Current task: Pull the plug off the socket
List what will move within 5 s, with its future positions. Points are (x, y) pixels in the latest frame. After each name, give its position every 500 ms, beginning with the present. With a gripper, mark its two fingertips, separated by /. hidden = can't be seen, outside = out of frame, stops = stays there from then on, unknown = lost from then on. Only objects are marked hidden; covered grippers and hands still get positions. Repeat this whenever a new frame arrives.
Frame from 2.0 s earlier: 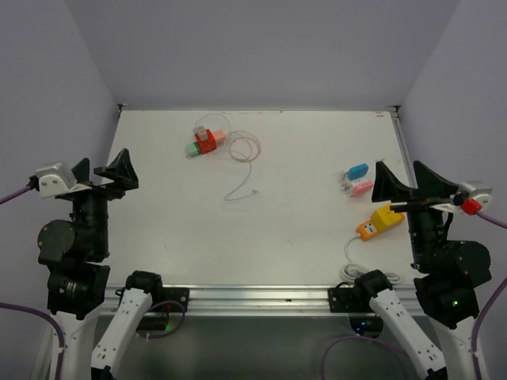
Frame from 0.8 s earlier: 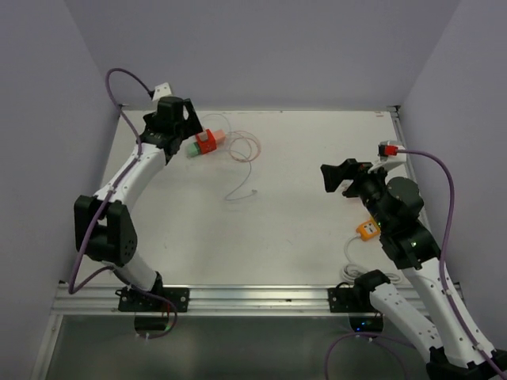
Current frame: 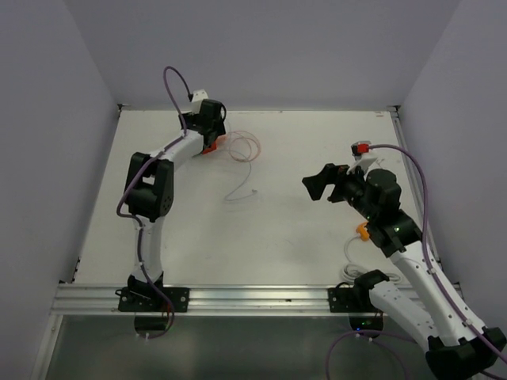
red cube socket: (206, 141) (206, 141) (207, 142) (217, 165) (227, 186) (235, 195) (236, 196) (235, 196) (233, 197) (230, 197) (227, 196)
salmon charger plug: (219, 137) (219, 137) (219, 139) (231, 162) (242, 184) (251, 192) (252, 193) (251, 194) (249, 195) (247, 196) (244, 196)
green plug: hidden hidden hidden hidden (213, 191) (221, 198) (222, 199) (221, 200) (219, 201) (217, 201) (215, 202)
coiled pink cable: (244, 146) (244, 146) (244, 146) (250, 175) (255, 201) (259, 210) stops
thin light blue cable: (230, 158) (230, 158) (230, 158) (232, 177) (235, 195) (238, 202) stops
robot's left gripper: (191, 134)/(214, 129) (194, 138)/(214, 133) (197, 138)/(211, 134) (200, 151)/(215, 149) (220, 180)/(235, 180) (228, 187)/(243, 187) (229, 188)/(244, 188) (228, 188)/(243, 188) (223, 190)/(246, 189) (219, 185)/(244, 183) (219, 188)/(241, 186)
robot's right gripper: (304, 179)/(328, 175) (298, 182)/(321, 178) (297, 182)/(320, 179) (295, 184)/(317, 180) (284, 188)/(303, 185) (266, 188)/(284, 190) (257, 182)/(272, 188) (248, 191)/(257, 195) (248, 193)/(254, 196) (245, 192)/(251, 193) (244, 194)/(250, 194)

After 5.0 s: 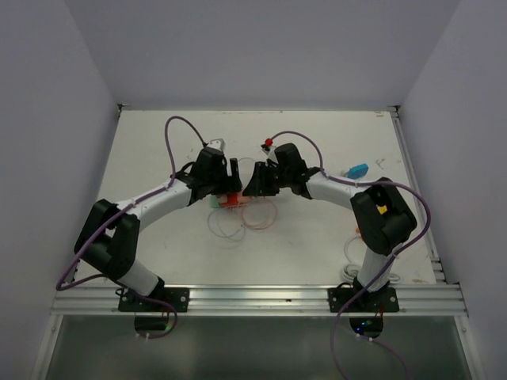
red cube socket: (227, 196) (227, 196) (226, 189) (218, 184) (204, 179) (208, 180) (217, 188) (221, 192) (226, 190) (231, 186) (233, 185)
salmon charger plug: (244, 196) (243, 196) (242, 189) (243, 187) (248, 188) (254, 192) (258, 202) stops
pinkish-brown plug: (223, 197) (221, 196) (219, 191) (210, 187) (197, 183) (199, 185) (205, 192) (207, 195) (211, 193) (216, 191) (218, 191)
light blue charger plug: (231, 179) hidden hidden hidden hidden hidden (217, 172) (220, 175) (225, 172) (228, 168) (230, 168)
green plug: (215, 202) (214, 201) (213, 192) (211, 190) hidden hidden hidden hidden hidden hidden hidden
coiled pink cable: (258, 213) (258, 213) (257, 214) (257, 215) (261, 220) (264, 228) (265, 231) (266, 229) stops
thin light blue cable: (234, 203) (234, 203) (234, 201) (235, 201) (236, 202) (240, 205) (242, 210) stops
robot's left gripper: (219, 188)/(241, 185) (221, 189)/(237, 187) (219, 181)/(235, 180) (216, 177)/(233, 177) (207, 172)/(224, 172) (193, 171)/(210, 169) (207, 181)/(223, 181) (209, 183)/(225, 182) (215, 182)/(231, 180) (218, 178)/(233, 175) (221, 178)/(236, 175)
robot's right gripper: (244, 194)/(250, 194) (243, 194)/(248, 194) (234, 191)/(243, 193) (236, 190)/(241, 191) (241, 190)/(246, 190) (251, 192)/(255, 192) (253, 204)/(261, 205) (254, 184)/(274, 184) (240, 187)/(258, 184) (231, 192)/(249, 191) (228, 192)/(243, 190)

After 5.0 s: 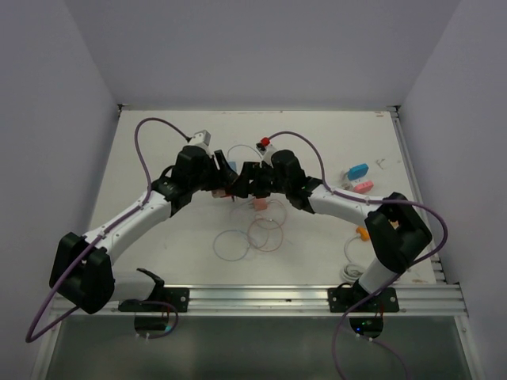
red cube socket: (233, 185) (233, 184) (244, 195) (248, 194) (255, 189) (255, 189) (255, 189) (253, 184) (278, 184) (269, 184) (263, 186)
pinkish-brown plug: (218, 191) (217, 190) (230, 199) (234, 199) (241, 194) hidden hidden hidden (226, 179) (223, 197) (226, 218)
light blue charger plug: (231, 168) (228, 166) (241, 179) (245, 177) (254, 173) (254, 172) (255, 171) (252, 166) (280, 168) (269, 167) (261, 170)
green plug: hidden hidden hidden hidden hidden hidden hidden hidden (270, 189) (258, 189) (251, 192)
thin light blue cable: (243, 209) (243, 208) (246, 213) (247, 212) (251, 210) (251, 210) (251, 210) (250, 208) (258, 207) (255, 208) (253, 208)
robot's left gripper: (221, 178)/(236, 175) (217, 176)/(234, 173) (209, 173)/(233, 169) (219, 191)/(240, 188) (233, 192)/(247, 191) (242, 193)/(249, 193) (241, 191)/(248, 191) (237, 187)/(244, 186) (223, 179)/(231, 178) (217, 197)/(223, 195) (217, 199)/(228, 196)
robot's right gripper: (229, 192)/(242, 190) (228, 190)/(240, 188) (242, 201)/(255, 198) (245, 200)/(258, 198) (252, 195)/(265, 193) (253, 196)/(266, 194) (255, 193)/(267, 193) (253, 189)/(265, 188) (277, 187)/(291, 189) (267, 187)/(278, 187) (263, 191)/(274, 190)

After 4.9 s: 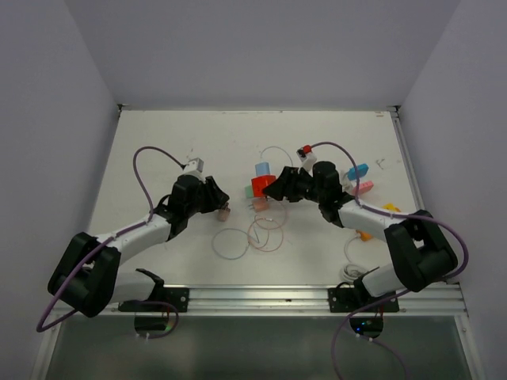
red cube socket: (264, 186) (257, 188) (246, 197) (243, 201) (243, 202) (240, 197) (230, 193) (228, 210) (229, 212) (232, 210) (234, 206)
pinkish-brown plug: (224, 213) (235, 252) stops
light blue charger plug: (262, 169) (256, 172) (242, 181) (239, 185) (238, 185) hidden hidden hidden hidden (215, 198) (215, 198)
green plug: (251, 192) (246, 194) (235, 204) (233, 208) (232, 208) (229, 204) (220, 201) (219, 219) (221, 222) (224, 220) (225, 216)
thin light blue cable: (253, 208) (251, 210) (246, 213) (246, 215) (246, 214) (244, 213) (240, 209) (231, 208) (237, 217) (240, 221) (241, 222)
robot's left gripper: (217, 199)/(228, 196) (211, 199)/(232, 195) (214, 182)/(235, 177) (225, 180)/(245, 175) (231, 187)/(247, 183) (229, 181)/(240, 177) (211, 168)/(223, 164) (183, 154)/(195, 148) (204, 186)/(215, 182) (201, 190)/(224, 185) (209, 196)/(231, 190)
robot's right gripper: (264, 190)/(274, 190) (258, 193)/(269, 191) (247, 202)/(258, 197) (245, 207)/(255, 201) (244, 207)/(255, 201) (240, 204)/(251, 197) (231, 199)/(241, 191) (230, 215)/(239, 207) (231, 217)/(240, 209) (235, 213)/(245, 206) (236, 211)/(246, 203)

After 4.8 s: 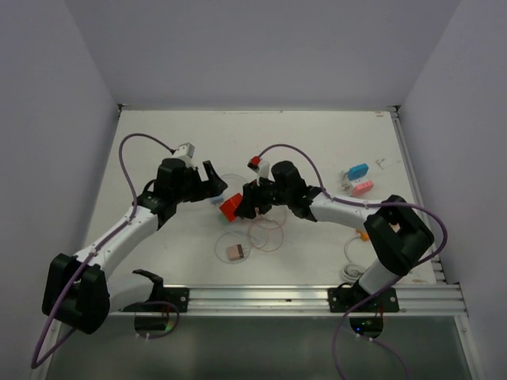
green plug: (225, 218) (227, 214) (230, 213) (230, 210) (221, 211) (212, 210) (208, 207) (208, 207) (208, 207) hidden hidden
robot's left gripper: (204, 190)/(226, 185) (217, 202)/(239, 195) (222, 206)/(241, 197) (228, 202)/(241, 195) (225, 203)/(239, 197) (213, 203)/(229, 199) (210, 198)/(231, 197) (207, 187)/(234, 193) (212, 189)/(235, 201) (222, 196)/(238, 218) (223, 197)/(235, 220)
robot's right gripper: (235, 212)/(245, 205) (237, 210)/(248, 202) (240, 209)/(251, 202) (239, 206)/(250, 201) (237, 208)/(249, 203) (234, 209)/(251, 200) (238, 202)/(257, 194) (242, 199)/(261, 192) (256, 199)/(277, 192) (273, 193)/(297, 189) (278, 192)/(300, 190)

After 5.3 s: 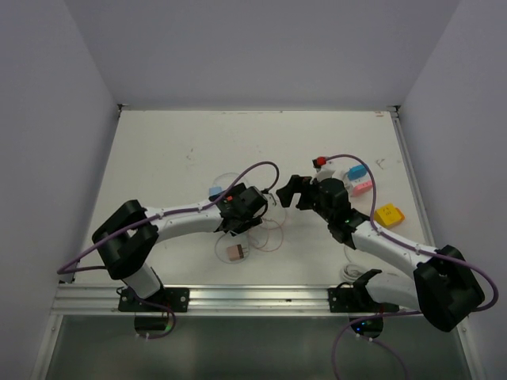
red cube socket: (229, 203) hidden hidden hidden (227, 172) (233, 169) (233, 167) (235, 169) (237, 171) (236, 174) (235, 180)
green plug: hidden hidden hidden hidden (227, 187) (237, 185) (239, 183) (241, 184) (243, 187) (244, 189) (245, 192)
robot's left gripper: (223, 198)/(234, 221) (222, 195)/(232, 213) (216, 184)/(231, 198) (214, 173)/(234, 179) (214, 170)/(234, 165) (221, 174)/(237, 165) (220, 171)/(235, 161) (223, 172)/(238, 162) (224, 174)/(238, 164) (220, 174)/(237, 166) (214, 176)/(237, 169)
robot's right gripper: (277, 191)/(299, 190) (276, 192)/(298, 190) (270, 198)/(290, 195) (250, 207)/(266, 199) (237, 204)/(251, 196) (230, 194)/(244, 186) (233, 190)/(248, 182) (233, 192)/(247, 183) (238, 190)/(242, 187) (240, 193)/(244, 189) (242, 198)/(246, 194)

